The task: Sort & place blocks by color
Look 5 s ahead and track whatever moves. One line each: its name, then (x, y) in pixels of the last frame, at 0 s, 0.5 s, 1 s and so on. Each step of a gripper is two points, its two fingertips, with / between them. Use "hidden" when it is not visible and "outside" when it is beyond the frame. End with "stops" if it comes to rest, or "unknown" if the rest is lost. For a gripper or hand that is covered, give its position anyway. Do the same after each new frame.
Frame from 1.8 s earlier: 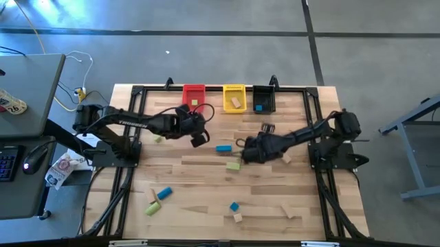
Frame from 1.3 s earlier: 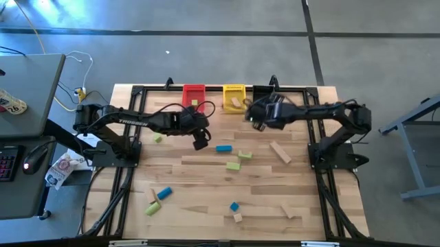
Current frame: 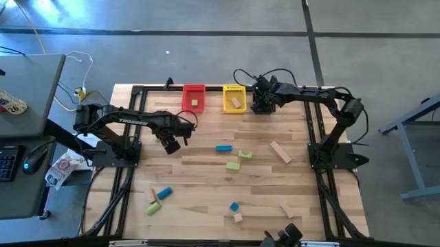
green cube: (157, 139) (157, 139) hidden hidden (157, 139) hidden hidden hidden hidden hidden (189, 97)
robot's left gripper: (160, 132)/(164, 138) (156, 132)/(160, 138) (152, 133)/(156, 139) (152, 136)/(156, 142) (153, 133)/(157, 138) (152, 137)/(157, 142) (156, 138)/(158, 140) (170, 129)/(173, 132) (191, 106)/(193, 109) (188, 94)/(191, 97) (188, 100)/(191, 102)
robot's right gripper: (260, 101)/(265, 98) (257, 102)/(262, 98) (258, 103)/(264, 98) (258, 103)/(264, 98) (258, 103)/(264, 99) (258, 103)/(264, 99) (259, 104)/(264, 100) (249, 116)/(254, 111) (244, 134)/(248, 128) (238, 148)/(242, 142) (238, 170)/(240, 162)

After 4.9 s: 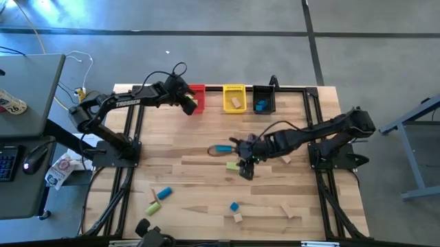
robot's left gripper: (188, 99)/(191, 101) (188, 101)/(193, 105) (188, 102)/(194, 107) (188, 122)/(193, 129) (185, 139)/(190, 147) stops
robot's right gripper: (237, 165)/(239, 157) (244, 187)/(243, 178) (245, 198)/(243, 188) (242, 212)/(238, 202) (240, 224)/(236, 215) (240, 223)/(237, 214) (239, 225)/(236, 216) (238, 222)/(236, 217) (232, 203)/(231, 197) (226, 155)/(227, 149) (231, 115)/(233, 111)

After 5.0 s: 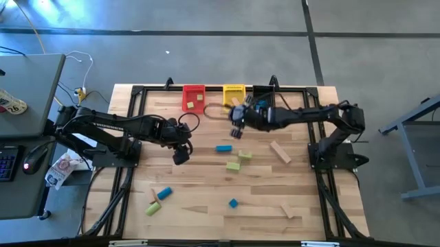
blue cylinder: (164, 193) (164, 193) (164, 193) (164, 193) hidden hidden hidden hidden hidden hidden (220, 164)
robot's left gripper: (185, 140)/(188, 149) (174, 154)/(177, 163) (170, 166)/(173, 175) (166, 173)/(169, 182) (163, 180)/(167, 189) (163, 187)/(167, 196) (161, 192)/(165, 200) (171, 188)/(172, 192) (186, 179)/(187, 183) (208, 171)/(209, 175) (220, 164)/(221, 169)
robot's right gripper: (231, 115)/(233, 111) (232, 100)/(235, 97) (233, 101)/(236, 98) (232, 101)/(238, 96) (230, 98)/(236, 93) (228, 99)/(233, 94) (229, 105)/(235, 99) (226, 127)/(229, 120) (224, 150)/(224, 141) (223, 163)/(221, 154) (223, 167)/(221, 157)

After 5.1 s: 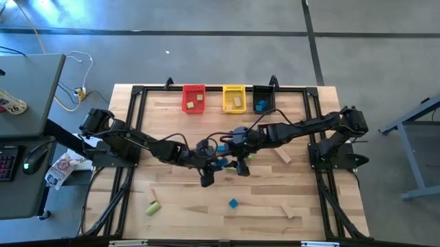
blue cylinder: (220, 164) (222, 158) (225, 152) (227, 147) hidden hidden hidden (263, 101) stops
robot's left gripper: (221, 163)/(222, 168) (225, 161)/(226, 166) (225, 154)/(227, 161) (214, 147)/(217, 155) (211, 151)/(214, 159) (201, 149)/(204, 158) (193, 143)/(196, 152) stops
robot's right gripper: (224, 167)/(222, 157) (224, 165)/(223, 157) (225, 158)/(225, 153) (235, 141)/(237, 137) (249, 107)/(252, 104) (258, 96)/(262, 93) (263, 102)/(267, 100) (264, 103)/(270, 100) (263, 108)/(269, 105) (265, 123)/(270, 118) (272, 145)/(277, 139)

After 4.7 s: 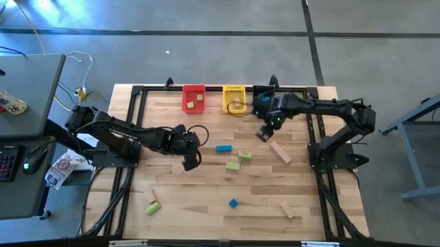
long wooden block: (280, 152) (280, 152) (280, 152) hidden hidden hidden (234, 86) (233, 95) stops
robot's right gripper: (266, 133)/(271, 128) (276, 150)/(281, 144) (283, 159)/(288, 153) (283, 159)/(285, 156) (254, 149)/(256, 146) (234, 121)/(237, 119) (231, 95)/(234, 93) (231, 103)/(234, 102) (235, 103)/(238, 102) stops

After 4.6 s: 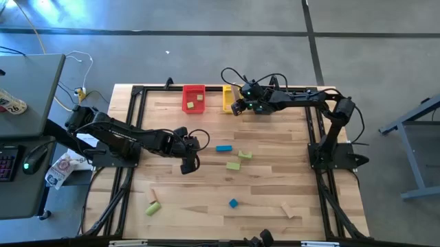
robot's left gripper: (194, 146)/(196, 155) (192, 152)/(193, 162) (180, 164)/(181, 173) (174, 175)/(176, 185) (171, 180)/(174, 189) (158, 199)/(163, 207) (150, 206)/(154, 214) (148, 208)/(153, 216) (147, 209)/(153, 216) (148, 208)/(153, 215) (153, 213)/(155, 216)
robot's right gripper: (235, 104)/(239, 101) (234, 102)/(240, 99) (227, 107)/(232, 103) (225, 133)/(228, 127) (230, 153)/(232, 146) stops

